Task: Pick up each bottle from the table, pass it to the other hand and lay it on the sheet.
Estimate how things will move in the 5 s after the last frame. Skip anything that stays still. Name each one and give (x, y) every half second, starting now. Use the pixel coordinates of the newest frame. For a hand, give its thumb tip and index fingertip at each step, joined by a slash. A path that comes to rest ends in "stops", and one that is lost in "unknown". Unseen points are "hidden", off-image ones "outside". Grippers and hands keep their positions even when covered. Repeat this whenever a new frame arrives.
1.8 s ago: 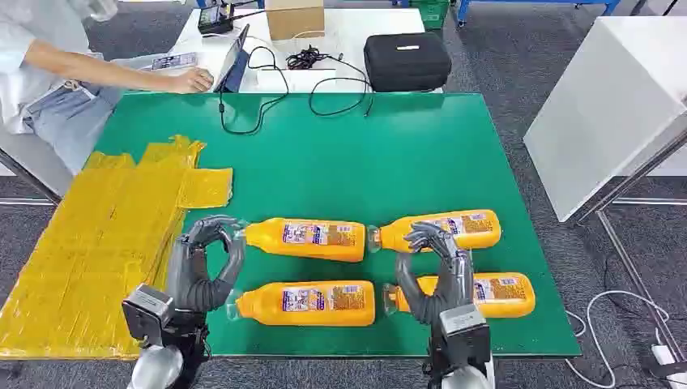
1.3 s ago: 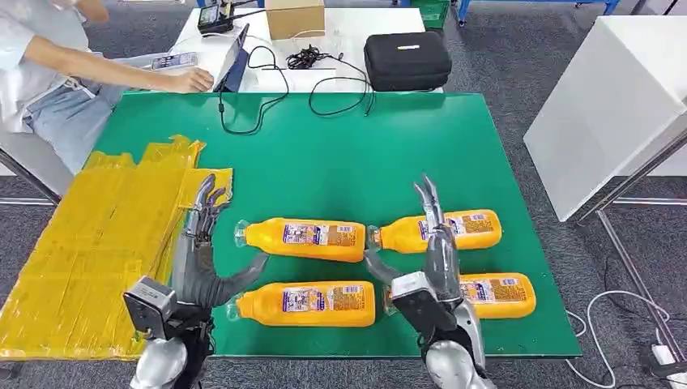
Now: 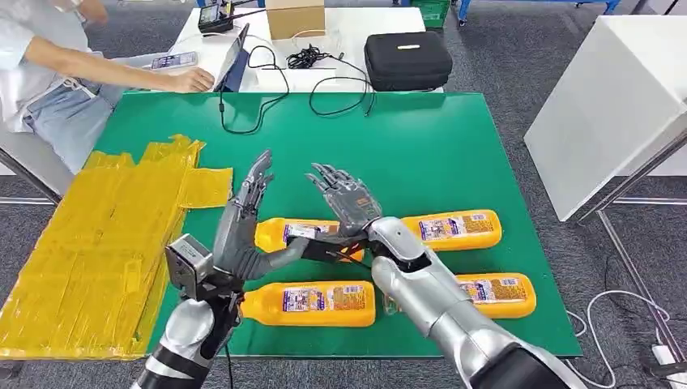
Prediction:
orange detergent bottle: (304, 239) (304, 239) (304, 239) (304, 239) (302, 239) (305, 223) (311, 199) (303, 186) (290, 177) (268, 188) (248, 204)
clear water bottle: hidden hidden (180, 12) (183, 18) (184, 19) (195, 15) (212, 9) (226, 8) (238, 8) stops
left robot hand: (306, 242)/(269, 152) (308, 239)/(272, 151) (310, 237)/(274, 151) (314, 233)/(277, 147) (297, 208)/(254, 130) (270, 198)/(222, 130) (243, 199)/(191, 141) (241, 210)/(200, 153) (253, 226)/(230, 164) (257, 230)/(245, 167) (257, 228)/(251, 167)
right robot hand: (317, 236)/(307, 174) (318, 242)/(312, 187) (319, 248)/(317, 200) (323, 254)/(325, 211) (332, 256)/(327, 218) (338, 248)/(335, 207) (344, 234)/(345, 189) (337, 228)/(342, 177) (325, 225)/(332, 169) (307, 234)/(313, 176) (291, 247)/(294, 187)
human hand on the left: (203, 72)/(215, 78) (203, 72)/(214, 78) (203, 72)/(214, 78) (204, 73)/(215, 79) (204, 73)/(216, 80) (204, 73)/(215, 79) (203, 72)/(214, 79) (203, 72)/(214, 78) (203, 72)/(214, 78) (198, 70)/(211, 76) (187, 66)/(200, 70)
human hand on the right: outside outside (172, 2)/(185, 3) (176, 3)/(191, 4) (174, 5)/(191, 5) outside outside outside (140, 60)/(155, 58) (139, 58)/(153, 57) (137, 55)/(150, 55)

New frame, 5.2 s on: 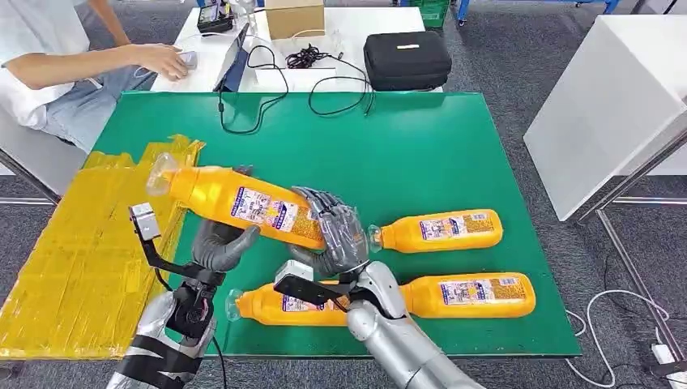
orange detergent bottle: (246, 205) (228, 217) (212, 217) (197, 212) (171, 208) (191, 204) (195, 204) (189, 210) (188, 218) stops
smartphone: (175, 61) (173, 60) (159, 53) (140, 44) (135, 36) (138, 38) (132, 28) (129, 22) stops
left robot hand: (258, 228)/(251, 168) (250, 225)/(253, 186) (239, 219)/(239, 189) (227, 212)/(220, 186) (208, 206)/(194, 182) (201, 217)/(202, 178) (201, 219)/(204, 178) (196, 221)/(200, 184) (201, 225)/(201, 190) (211, 227)/(205, 190) (218, 220)/(201, 180)
right robot hand: (290, 249)/(292, 188) (275, 260)/(276, 201) (270, 263)/(277, 197) (269, 262)/(286, 188) (313, 244)/(336, 163) (356, 248)/(401, 167) (362, 255)/(411, 170) (353, 261)/(397, 170) (341, 263)/(379, 171) (330, 264)/(362, 176) (327, 271)/(354, 188)
human hand on the left: (175, 63)/(187, 63) (164, 61)/(177, 63) (145, 54)/(163, 59) (123, 46)/(146, 52) (118, 40)/(143, 41) (119, 43)/(144, 43) (115, 38)/(139, 33) (115, 34)/(136, 27) stops

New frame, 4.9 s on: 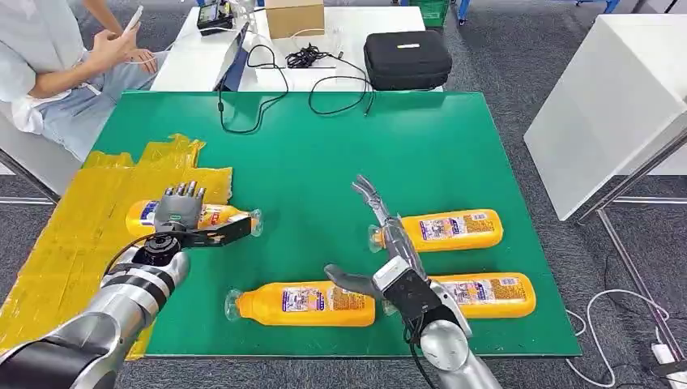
orange detergent bottle: (304, 303) (304, 303) (304, 303) (304, 303) (288, 294) (273, 285) (265, 274) (288, 253) (310, 232) (338, 206) (374, 173)
smartphone: (132, 23) (132, 23) (136, 28) (141, 33) (143, 42) (145, 50) (149, 57) (156, 60) (164, 62) (172, 64) (180, 66)
left robot hand: (217, 225)/(203, 187) (225, 189)/(188, 135) (243, 178)/(206, 123) (260, 167)/(224, 110) (265, 172)/(238, 110) (270, 177)/(252, 110) (274, 181)/(260, 110) (271, 183)/(243, 112) (267, 186)/(226, 115) (263, 192)/(219, 122) (259, 203)/(227, 139)
right robot hand: (326, 269)/(353, 184) (335, 287)/(357, 212) (328, 290)/(346, 226) (322, 292)/(334, 241) (312, 295)/(318, 246) (303, 298)/(302, 252) (299, 298)/(294, 254) (315, 287)/(320, 242) (331, 277)/(345, 230) (350, 259)/(374, 214) (371, 228)/(409, 191)
human hand on the left: (116, 32)/(138, 27) (118, 35)/(140, 27) (123, 38)/(144, 33) (129, 40)/(148, 39) (130, 44)/(150, 49) (131, 48)/(153, 59) (133, 52)/(154, 67) (137, 56)/(154, 69) (141, 59)/(154, 71) (135, 101)/(157, 101) (114, 202)/(164, 175)
human hand on the right: (135, 56)/(149, 71) (135, 56)/(149, 71) (136, 56)/(149, 71) (137, 57)/(149, 72) (138, 63)/(150, 76) (139, 68)/(151, 80) (139, 72)/(151, 81) (137, 67)/(150, 72) (135, 62)/(150, 63) (131, 59)/(149, 61) (124, 58)/(147, 68)

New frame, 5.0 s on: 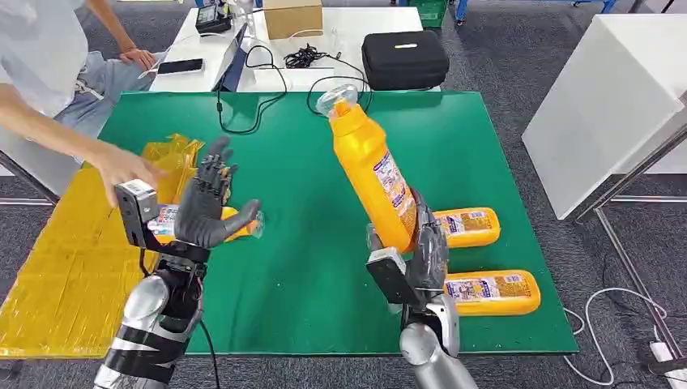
orange detergent bottle: (193, 222) (175, 169) (169, 73) (179, 78) stops
orange detergent bottle: (374, 173) (348, 170) (308, 181) (289, 197) (272, 215) (267, 219) (265, 220) (267, 223) (268, 224) (270, 224) (258, 221)
left robot hand: (259, 203)/(227, 139) (269, 217)/(257, 152) (273, 219)/(259, 158) (270, 220)/(254, 160) (262, 219)/(259, 153) (259, 219)/(259, 152) (255, 216)/(259, 153) (254, 216)/(265, 167) (254, 212)/(260, 184) (260, 210)/(264, 184) (250, 205)/(248, 181)
right robot hand: (371, 228)/(409, 191) (357, 230)/(389, 181) (333, 239)/(355, 183) (320, 249)/(334, 191) (313, 258)/(318, 197) (308, 261)/(312, 201) (306, 262)/(310, 203) (308, 266)/(311, 207) (302, 270)/(310, 210) (290, 275)/(308, 210) (306, 260)/(344, 191)
human hand on the left: (114, 202)/(164, 175) (141, 169)/(167, 148) (156, 89)/(178, 103) (148, 92)/(161, 88) (128, 91)/(136, 94) (116, 102)/(121, 109) outside outside outside outside outside
human hand on the right: (124, 58)/(147, 68) (121, 57)/(144, 67) (122, 61)/(143, 70) (129, 75)/(142, 83) outside outside outside outside outside outside outside

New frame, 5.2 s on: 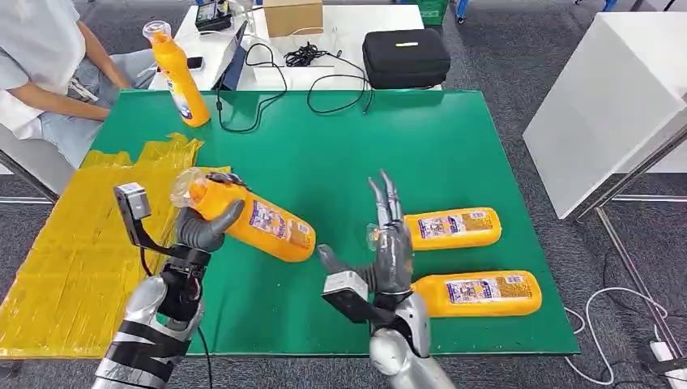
orange detergent bottle: (249, 218) (204, 202) (145, 184) hidden hidden (161, 224) (158, 235) (158, 234) (151, 213) (145, 155) (138, 97)
left robot hand: (242, 202)/(237, 178) (217, 200)/(211, 171) (193, 208)/(191, 163) (205, 202)/(204, 171) (209, 215)/(210, 185) (212, 231)/(214, 200) (216, 238)/(216, 205) (231, 234)/(222, 189) (234, 227)/(215, 178) (234, 226)/(213, 173) (235, 225)/(211, 168)
right robot hand: (320, 248)/(369, 178) (362, 249)/(430, 179) (415, 260)/(500, 194) (426, 259)/(511, 194) (422, 257)/(501, 192) (414, 255)/(488, 189) (409, 251)/(481, 183) (405, 253)/(474, 183) (404, 255)/(467, 186) (419, 254)/(470, 187) (435, 254)/(472, 188)
human hand on the left: outside outside outside outside outside (118, 85)/(143, 84) (115, 109)/(126, 121) (120, 125)/(128, 138) (120, 192)/(114, 209) (116, 144)/(114, 154) (111, 95)/(114, 99)

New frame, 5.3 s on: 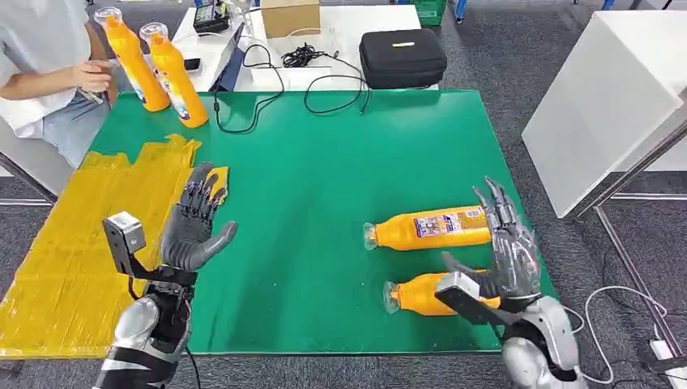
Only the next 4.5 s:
orange detergent bottle: (433, 229) (433, 229) (433, 229) (433, 229) (433, 227) (433, 225) (433, 222) (437, 220) (445, 219) (448, 215)
left robot hand: (235, 225)/(209, 164) (228, 236)/(206, 170) (236, 240)/(217, 172) (243, 243)/(224, 175) (250, 252)/(231, 184) (257, 256)/(241, 185) (264, 260)/(251, 187) (268, 259)/(256, 185) (269, 258)/(257, 185) (272, 265)/(259, 192)
right robot hand: (444, 254)/(473, 188) (464, 239)/(485, 173) (451, 235)/(456, 178) (442, 242)/(442, 193) (448, 244)/(448, 200) (449, 242)/(448, 201) (449, 239)/(447, 202) (454, 238)/(448, 203) (463, 239)/(457, 202) (466, 239)/(462, 198)
human hand on the left: (108, 66)/(114, 66) (77, 86)/(86, 98) (68, 91)/(74, 102) (70, 90)/(76, 100) (73, 92)/(79, 101) (68, 96)/(75, 105) (64, 99)/(71, 108) (68, 99)/(75, 108) stops
human hand on the right: outside outside outside outside outside outside (106, 88)/(117, 98) (168, 82)/(185, 86) (208, 77)/(231, 77) (200, 70)/(219, 68)

